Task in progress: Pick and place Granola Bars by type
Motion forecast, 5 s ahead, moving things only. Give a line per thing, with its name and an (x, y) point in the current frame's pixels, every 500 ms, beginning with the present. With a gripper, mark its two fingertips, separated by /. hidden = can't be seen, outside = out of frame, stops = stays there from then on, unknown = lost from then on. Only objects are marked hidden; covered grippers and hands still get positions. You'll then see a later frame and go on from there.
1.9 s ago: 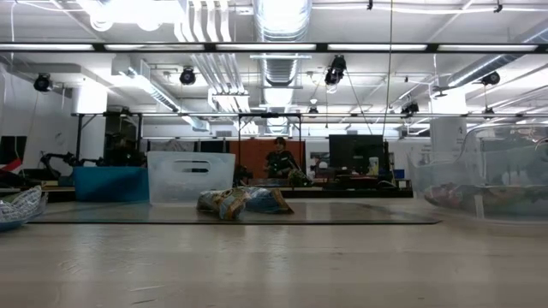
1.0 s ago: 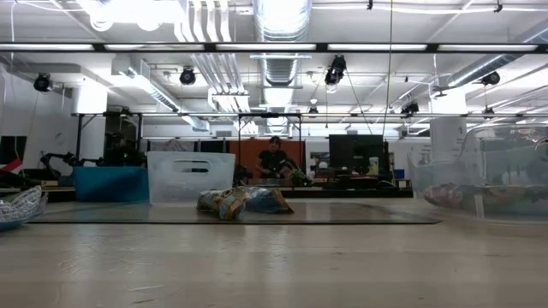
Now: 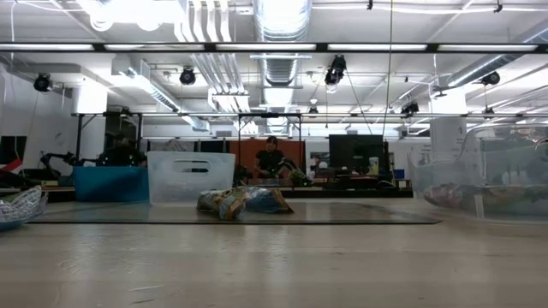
dark brown granola bar: hidden hidden (180, 3) (166, 49) (142, 107) (129, 140) (124, 156) (121, 167) hidden hidden hidden
robot's left gripper: outside outside outside (179, 53)/(179, 53) (159, 114)/(159, 114) (143, 145)/(143, 145) (137, 158)/(137, 158) (136, 171)/(136, 171) (130, 180)/(130, 180) (128, 180)/(128, 181) (137, 148)/(140, 148)

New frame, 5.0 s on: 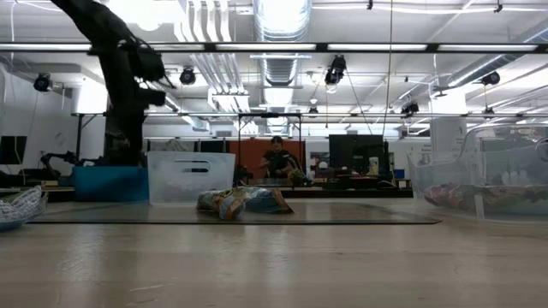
robot's left gripper: (137, 148)/(140, 148) (122, 102)/(135, 98) (115, 67)/(130, 56) (112, 61)/(129, 48) (112, 61)/(129, 48) (113, 61)/(129, 48) (114, 59)/(130, 45) (132, 44)/(143, 25) (154, 50)/(166, 30) (165, 47)/(176, 24) (153, 25)/outside
robot's right gripper: outside outside outside outside outside outside/(444, 28) (452, 24)/(437, 50) (445, 38)/(432, 62) (433, 69)/(428, 87) (431, 75)/(427, 92) (431, 75)/(427, 92)

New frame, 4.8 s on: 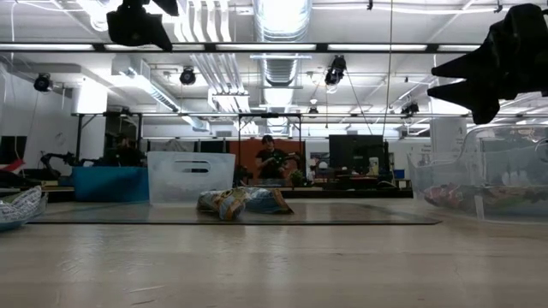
robot's left gripper: (169, 43)/(175, 14) (85, 25)/outside (16, 59)/outside outside outside outside outside outside outside outside (135, 67)/(135, 67)

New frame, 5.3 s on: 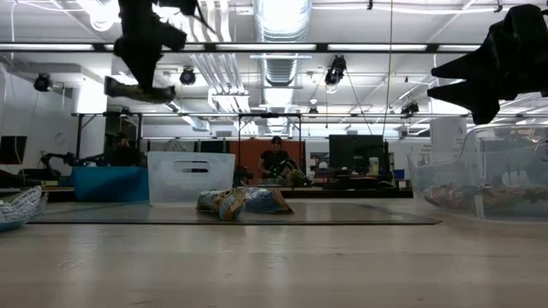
dark silvery granola bar: (140, 91) (141, 120) (136, 146) (128, 158) hidden hidden hidden hidden hidden hidden hidden
robot's left gripper: (148, 93)/(148, 93) (158, 125)/(158, 125) (141, 148)/(141, 148) (133, 166)/(133, 166) (133, 173)/(134, 173) (131, 170)/(138, 173) (158, 125)/(164, 127) (203, 83)/(204, 84) (235, 84)/(232, 85) (256, 94)/(244, 96) (266, 120)/(244, 123)

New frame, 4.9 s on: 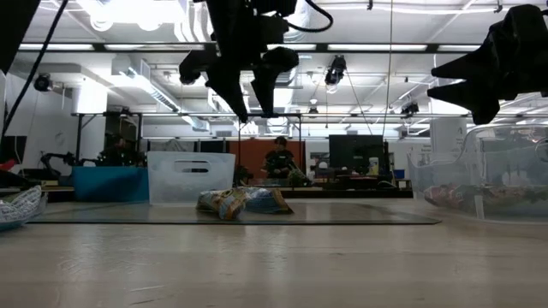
blue granola bar: (263, 200) (263, 200) (263, 200) (261, 201) (271, 167) (272, 137) (242, 119) (211, 102) (192, 136) (188, 160) (190, 181)
robot's left gripper: (265, 112)/(245, 115) (267, 144)/(241, 146) (276, 169)/(249, 171) (268, 190)/(246, 192) (269, 184)/(268, 184) (275, 120)/(275, 120) (252, 88)/(252, 88) (221, 101)/(221, 101) (199, 134)/(199, 134) (203, 155)/(203, 155) (198, 178)/(198, 178)

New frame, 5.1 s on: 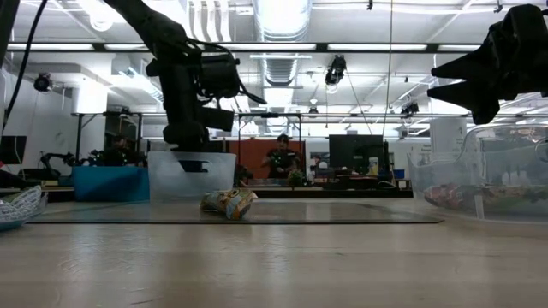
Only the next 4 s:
yellow and blue granola bar: (228, 204) (228, 204) (228, 204) (228, 204) (228, 204) (228, 204) (228, 204) (227, 203) (231, 181)
robot's left gripper: (199, 181)/(199, 181) (202, 179)/(202, 179) (199, 160)/(195, 160) (215, 128)/(206, 130) (229, 96)/(215, 99) (223, 110)/(203, 112) (232, 159)/(208, 159) (234, 192)/(212, 193) (221, 179)/(221, 179)

